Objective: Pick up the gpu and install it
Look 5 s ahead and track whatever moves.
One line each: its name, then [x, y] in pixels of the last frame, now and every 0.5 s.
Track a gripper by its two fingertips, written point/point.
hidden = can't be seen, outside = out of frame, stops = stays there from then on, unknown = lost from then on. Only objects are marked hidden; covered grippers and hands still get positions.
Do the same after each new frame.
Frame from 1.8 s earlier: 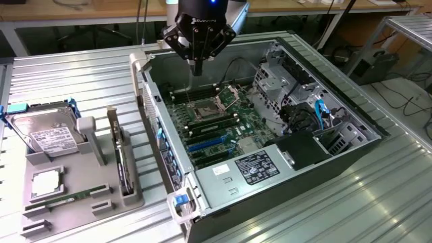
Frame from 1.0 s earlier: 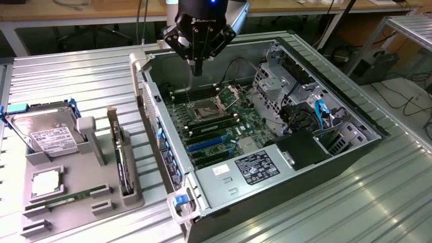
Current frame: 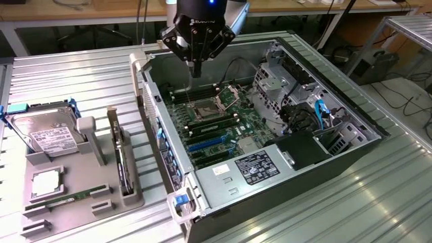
gripper: [233, 75]/[232, 75] [229, 79]/[229, 79] [225, 83]/[224, 83] [217, 88]/[217, 88] [210, 92]/[209, 92] [198, 96]/[198, 96] [186, 100]/[186, 100] [176, 104]/[175, 104] [163, 110]/[163, 110] [155, 113]/[155, 113] [155, 113]/[154, 113]

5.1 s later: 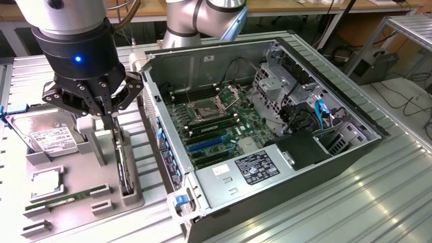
gripper: [155, 113]/[154, 113] [155, 113]/[154, 113] [155, 113]/[154, 113] [162, 114]/[148, 115] [163, 119]/[149, 120] [163, 122]/[149, 123] [164, 125]/[150, 127] [164, 129]/[151, 130] [164, 132]/[151, 134] [164, 136]/[151, 137] [163, 139]/[150, 140]

